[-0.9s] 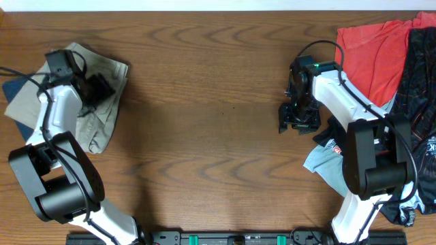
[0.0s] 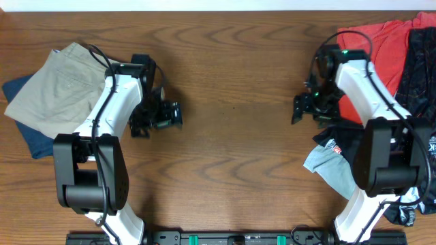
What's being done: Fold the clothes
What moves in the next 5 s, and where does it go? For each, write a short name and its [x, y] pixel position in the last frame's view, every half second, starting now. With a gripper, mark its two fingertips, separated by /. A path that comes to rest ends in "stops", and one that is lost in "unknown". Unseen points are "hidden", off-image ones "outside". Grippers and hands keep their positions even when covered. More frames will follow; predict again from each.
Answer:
robot's left gripper: [150, 139]/[181, 131] [141, 155]/[174, 147] [119, 153]/[159, 149] [109, 159]/[150, 156] [109, 159]/[150, 156] [109, 159]/[150, 156] [109, 159]/[150, 156] [109, 159]/[150, 156] [109, 159]/[150, 156] [109, 159]/[150, 156] [105, 165]/[146, 161]
robot's right gripper: [294, 123]/[318, 127] [303, 120]/[328, 125] [311, 120]/[345, 122] [317, 129]/[354, 130] [317, 129]/[354, 130] [322, 135]/[361, 135] [320, 141]/[357, 138] [314, 138]/[351, 134] stops

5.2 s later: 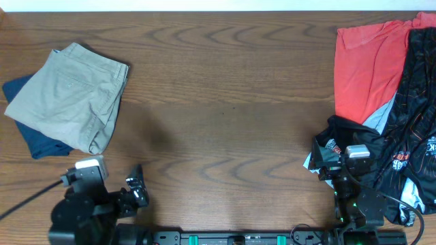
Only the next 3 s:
robot's left gripper: [100, 173]/[141, 167] [115, 161]/[150, 155] [117, 139]/[153, 137] stops

